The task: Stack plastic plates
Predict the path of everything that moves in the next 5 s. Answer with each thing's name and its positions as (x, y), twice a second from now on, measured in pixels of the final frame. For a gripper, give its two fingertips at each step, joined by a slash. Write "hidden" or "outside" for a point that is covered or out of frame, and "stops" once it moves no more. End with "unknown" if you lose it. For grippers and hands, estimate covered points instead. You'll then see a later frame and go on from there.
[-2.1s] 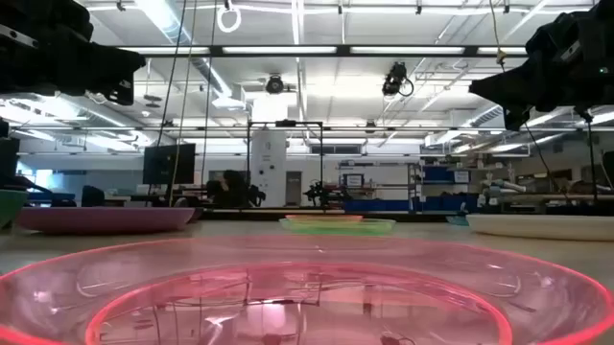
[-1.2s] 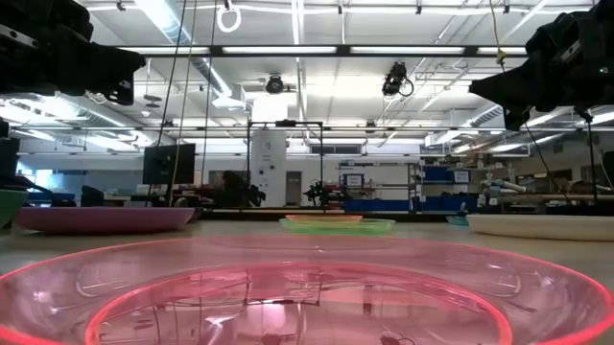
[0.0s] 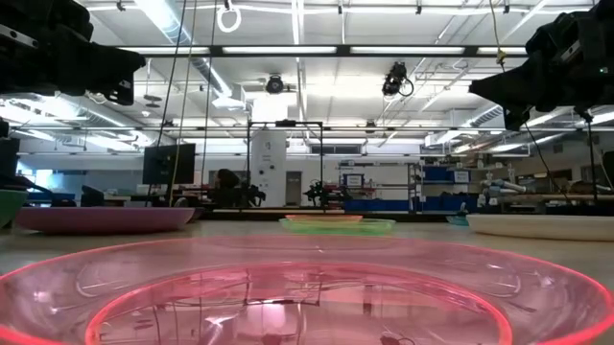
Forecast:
robot's right gripper: (470, 88)/(469, 90) (470, 88)/(469, 90) (470, 88)/(469, 90) (470, 88)/(469, 90) (470, 88)/(469, 90) (470, 88)/(469, 90) (470, 88)/(469, 90) (470, 88)/(469, 90) (466, 80)/(465, 82) (490, 12)/(489, 16) (468, 40)/(468, 41)

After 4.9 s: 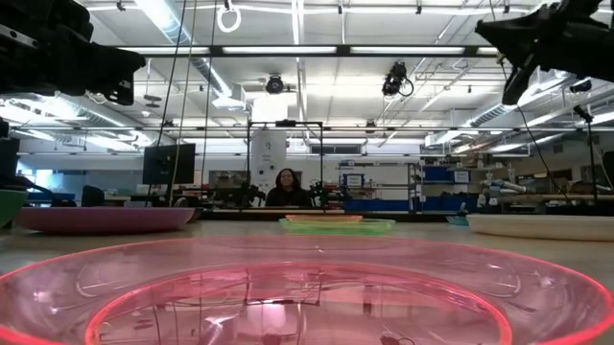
robot's right gripper: (474, 31)/(473, 32) (453, 42)/(453, 42) outside outside outside outside outside outside outside outside outside

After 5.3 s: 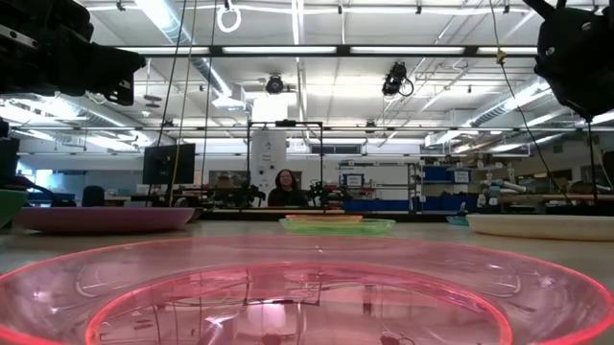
light green plastic plate: hidden hidden (576, 129) (455, 90) (334, 51) (255, 33) (297, 58) (318, 62) (317, 76) (312, 86) (294, 80)
robot's left gripper: (141, 60)/(138, 59) (141, 60)/(138, 59) (141, 60)/(138, 59) (141, 60)/(138, 59) (141, 60)/(138, 59) (141, 57)/(138, 55) (139, 22)/(136, 20) outside (209, 63)/(210, 48) (216, 76)/(234, 60) (237, 93)/(255, 73)
robot's right gripper: outside outside outside outside (354, 20)/(353, 21) (320, 35)/(318, 34) (388, 70)/(386, 69) (412, 60)/(410, 60) (424, 62)/(422, 61) (419, 106)/(417, 105) (383, 111)/(381, 110)

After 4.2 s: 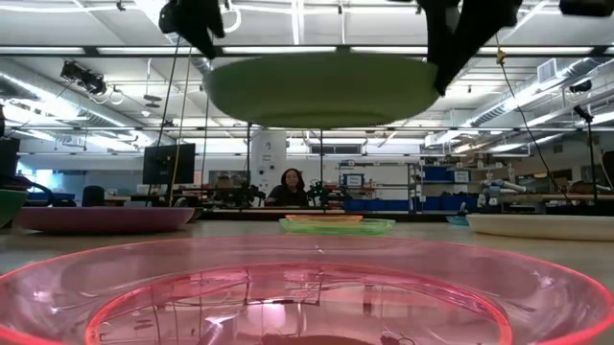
light green plastic plate: (322, 90) (305, 84) (287, 78) (273, 74) (274, 78) (247, 97) (137, 67) (44, 15) (24, 22) (14, 37) (16, 57)
robot's left gripper: (214, 56)/(223, 36) (222, 93)/(241, 77) (233, 92)/(251, 73) (230, 95)/(249, 78) (233, 89)/(238, 84) (224, 91)/(224, 90) (159, 67)/(159, 66) (16, 8)/(13, 6) (12, 29)/(8, 27) (24, 55)/(19, 53) (25, 59)/(19, 57)
robot's right gripper: (435, 93)/(432, 92) (395, 100)/(392, 99) (381, 108)/(379, 107) (377, 94)/(375, 93) (376, 94)/(373, 92) (383, 94)/(368, 85) (413, 68)/(378, 40) (458, 41)/(411, 14) (436, 64)/(392, 41) (451, 52)/(401, 30) (461, 54)/(406, 34)

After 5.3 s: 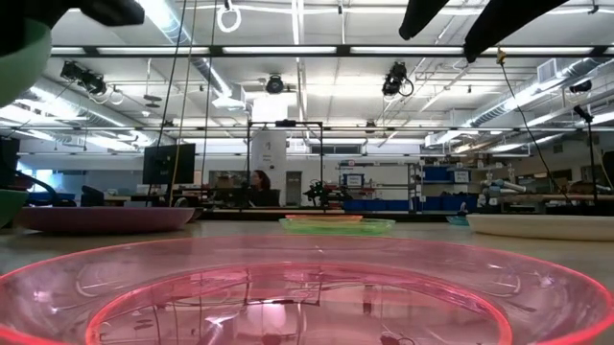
light green plastic plate: (13, 63) (3, 180) stops
purple plastic plate: (104, 219) (104, 219) (104, 219) (104, 219) (104, 219) (104, 219) (104, 219) (104, 219) (107, 216) (84, 137) (59, 59)
robot's left gripper: (18, 68)/(12, 66) outside outside (63, 136)/(33, 130) (137, 178)/(131, 183) (118, 195)/(110, 199) (120, 193)/(113, 202) (109, 217)/(98, 236) (102, 228)/(100, 231) (109, 123)/(108, 124) outside
robot's right gripper: (466, 55)/(409, 37) (445, 66)/(396, 50) (437, 67)/(389, 51) (438, 70)/(397, 65) (463, 119)/(416, 108) (456, 113)/(410, 104) stops

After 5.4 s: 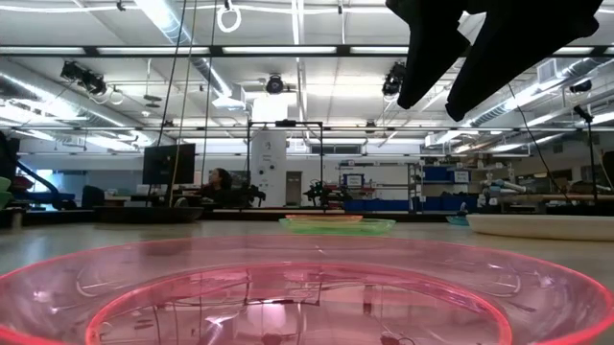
dark brown plastic plate: (149, 215) (149, 215) (149, 215) (149, 215) (149, 215) (149, 215) (149, 215) (149, 215) (149, 215) (143, 213) (128, 210)
robot's left gripper: outside outside outside outside outside (140, 87)/(127, 90) (148, 178)/(148, 183) (147, 203)/(150, 210) (157, 203)/(161, 212) (146, 219)/(148, 222) (139, 203)/(139, 203)
robot's right gripper: (450, 114)/(406, 105) (449, 114)/(406, 105) (448, 114)/(405, 105) (448, 114)/(405, 105) (448, 113)/(405, 105) (442, 110)/(401, 103) (464, 100)/(414, 100) (490, 82)/(437, 95) (537, 58)/(471, 84) (558, 52)/(479, 79) (526, 68)/(458, 86)

